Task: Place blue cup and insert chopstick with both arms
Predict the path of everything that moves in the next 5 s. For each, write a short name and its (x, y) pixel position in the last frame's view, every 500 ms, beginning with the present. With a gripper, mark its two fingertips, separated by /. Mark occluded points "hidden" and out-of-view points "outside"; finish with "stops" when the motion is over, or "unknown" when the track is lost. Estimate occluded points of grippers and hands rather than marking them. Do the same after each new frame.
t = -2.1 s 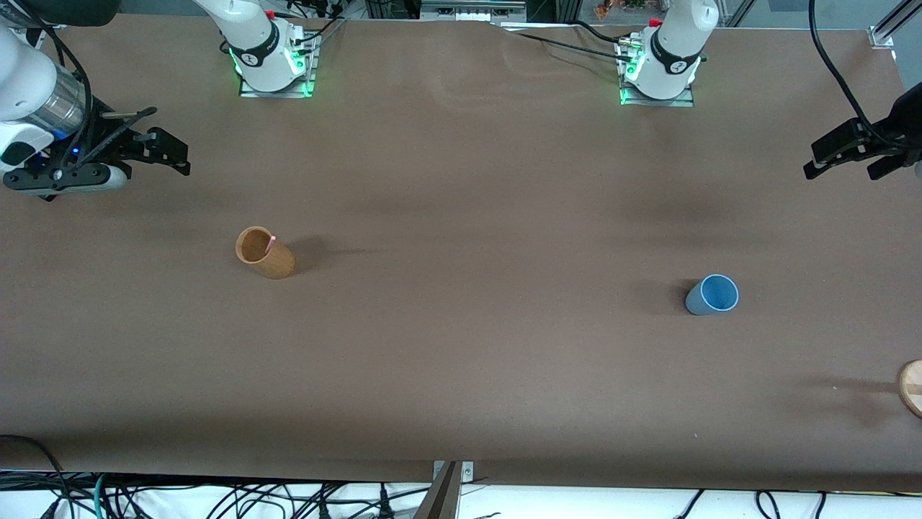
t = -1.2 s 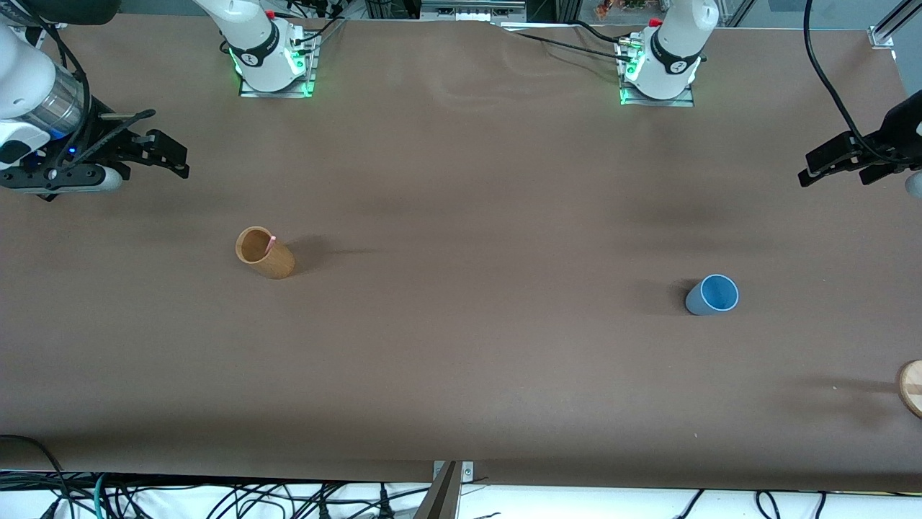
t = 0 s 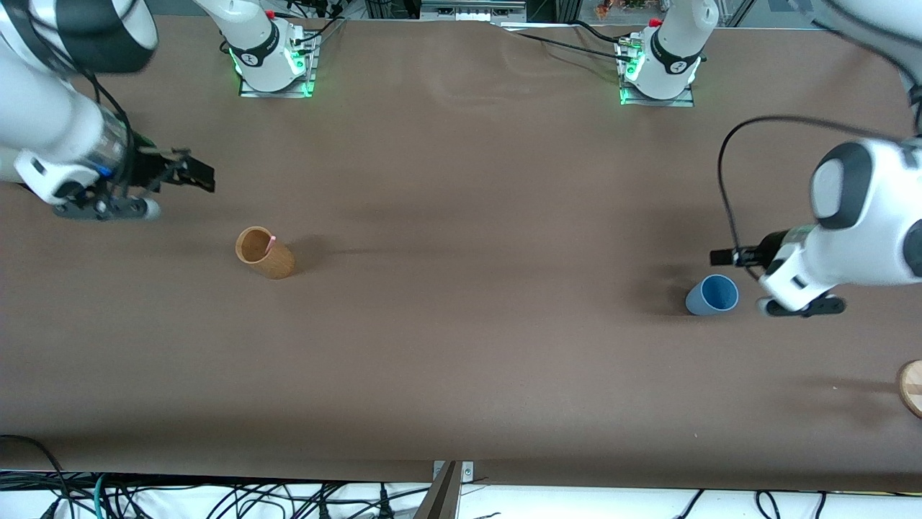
blue cup: (712, 296) (712, 296) (712, 296) (712, 296) (712, 296) (694, 298) (622, 291) hidden hidden hidden hidden
robot's left gripper: (712, 259)/(757, 257) (680, 278)/(723, 278) (679, 287)/(721, 287) (676, 293)/(715, 294) (689, 294)/(700, 294) (683, 297)/(685, 296) (537, 268)/(540, 268) (468, 263)/(470, 262) (464, 271)/(467, 269) (451, 282)/(475, 262) (521, 262)/(563, 240)
robot's right gripper: (161, 188)/(211, 188) (195, 215)/(238, 223) (198, 211)/(227, 241) (217, 227)/(228, 268) (237, 238)/(243, 281) (255, 238)/(260, 281) (268, 232)/(275, 272) (275, 241)/(278, 258) (278, 245)/(278, 249) (264, 227)/(265, 231) (263, 213)/(264, 218)

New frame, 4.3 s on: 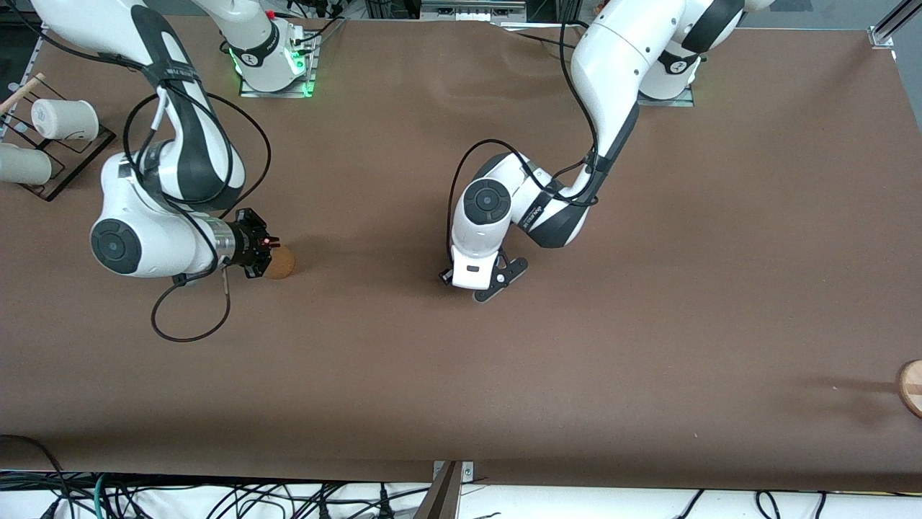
pink chopstick: hidden hidden (349, 238) (418, 248) (473, 234) (491, 227) (488, 234) (493, 240) stops
robot's left gripper: (456, 280)/(473, 267) (468, 272)/(504, 247) (629, 246)/(679, 232) (773, 217)/(829, 215) (790, 191)/(853, 191) stops
robot's right gripper: (274, 239)/(274, 243) (254, 215)/(255, 220) (314, 213)/(315, 218) (430, 231)/(430, 235) (515, 204)/(515, 208) (507, 206)/(508, 211) (503, 215)/(504, 219) (502, 215)/(503, 229) (494, 201)/(500, 244) (419, 221)/(423, 269) (341, 217)/(348, 266)

